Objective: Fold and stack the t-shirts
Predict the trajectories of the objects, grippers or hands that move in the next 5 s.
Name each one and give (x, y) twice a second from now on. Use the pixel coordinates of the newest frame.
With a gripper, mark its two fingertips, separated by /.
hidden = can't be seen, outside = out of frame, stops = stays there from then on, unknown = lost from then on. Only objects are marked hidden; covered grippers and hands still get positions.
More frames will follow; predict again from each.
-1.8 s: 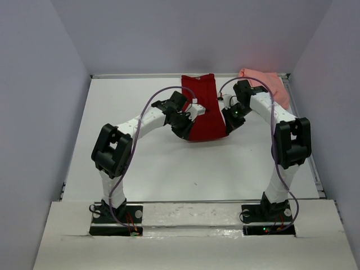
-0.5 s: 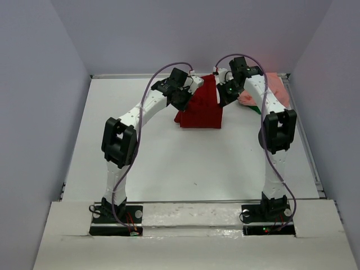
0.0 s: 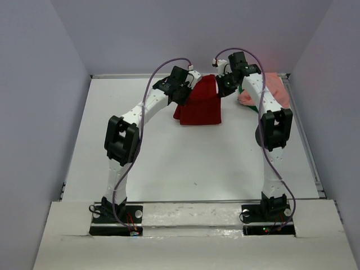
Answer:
dark red t-shirt: (199, 101) (197, 99) (198, 98) (199, 97) (200, 96) (202, 96) (201, 96) stops
robot's left gripper: (183, 101)/(184, 101) (181, 91)/(181, 91) (181, 91)/(181, 92) (181, 90)/(182, 90) (181, 90)/(181, 91) (173, 87)/(185, 97) (170, 86)/(181, 96) (148, 63)/(166, 70) (128, 105)/(144, 111) (130, 102)/(148, 108) (131, 102)/(148, 108)
robot's right gripper: (219, 97)/(219, 97) (217, 89)/(217, 89) (215, 89)/(215, 89) (216, 87)/(216, 87) (218, 88)/(218, 88) (214, 92)/(226, 84) (215, 92)/(228, 84) (220, 85)/(232, 70) (214, 102)/(216, 86) (207, 90)/(207, 75) (207, 108)/(207, 93)

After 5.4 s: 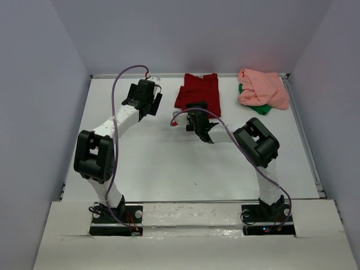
robot's left gripper: (133, 102)/(150, 108) (134, 101)/(152, 107) (143, 106)/(160, 113) (159, 111)/(173, 118) (160, 102)/(170, 103) (172, 101)/(175, 96) (179, 100)/(179, 94) (168, 98)/(173, 92) (167, 99)/(173, 92) (178, 101)/(185, 95) (182, 102)/(189, 97)
robot's right gripper: (202, 117)/(202, 101) (196, 117)/(196, 101) (208, 91)/(214, 74) (241, 95)/(252, 80) (241, 106)/(251, 91) (244, 109)/(254, 94) (247, 110)/(258, 95) (248, 110)/(258, 96) (248, 111)/(259, 96) (249, 114)/(259, 100) (250, 114)/(261, 100)

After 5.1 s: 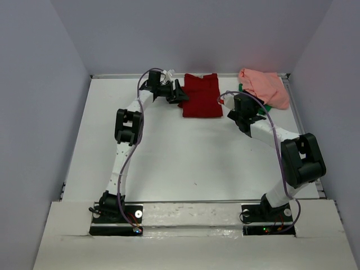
dark red t-shirt: (201, 96) (204, 96) (203, 96) (200, 96) (194, 96) (180, 95) (166, 98) (148, 102) (129, 102) (118, 103) (109, 103)
robot's left gripper: (184, 102)/(189, 99) (187, 104)/(190, 103) (188, 103)/(188, 103) (184, 100)/(184, 100) (180, 101)/(180, 101) (168, 92)/(168, 92) (151, 99)/(151, 99) (133, 103)/(133, 103) (112, 104)/(112, 104) (102, 106)/(102, 106) (91, 107)/(91, 107)
robot's right gripper: (250, 114)/(261, 100) (251, 116)/(261, 101) (251, 116)/(262, 101) (250, 116)/(261, 102) (250, 117)/(261, 103) (249, 119)/(260, 104) (249, 118)/(261, 104) (248, 124)/(260, 110) (248, 128)/(260, 114) stops

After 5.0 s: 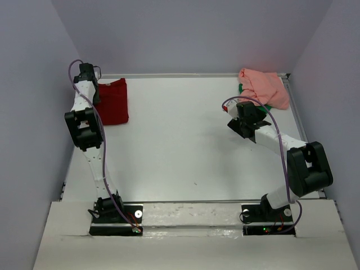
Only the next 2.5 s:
robot's left gripper: (91, 107)/(91, 107) (86, 111)/(90, 112) (74, 109)/(90, 111) (85, 82)/(104, 81) (96, 101)/(117, 101) (99, 106)/(119, 106)
robot's right gripper: (247, 128)/(260, 114) (248, 128)/(260, 115) (248, 129)/(260, 115) (241, 124)/(255, 111) (237, 111)/(255, 105) (239, 116)/(257, 110)

